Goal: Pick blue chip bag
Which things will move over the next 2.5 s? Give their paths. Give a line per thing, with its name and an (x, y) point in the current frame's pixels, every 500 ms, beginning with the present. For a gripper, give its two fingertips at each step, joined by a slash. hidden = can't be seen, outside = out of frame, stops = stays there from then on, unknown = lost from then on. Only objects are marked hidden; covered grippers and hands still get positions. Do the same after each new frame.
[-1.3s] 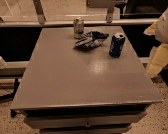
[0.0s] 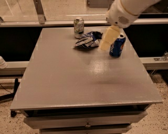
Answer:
robot gripper: (102, 51)/(107, 18) (86, 50)/(93, 24) (81, 53)/(87, 30) (82, 51)/(86, 36) (83, 48)/(85, 38) (83, 45)/(84, 39)

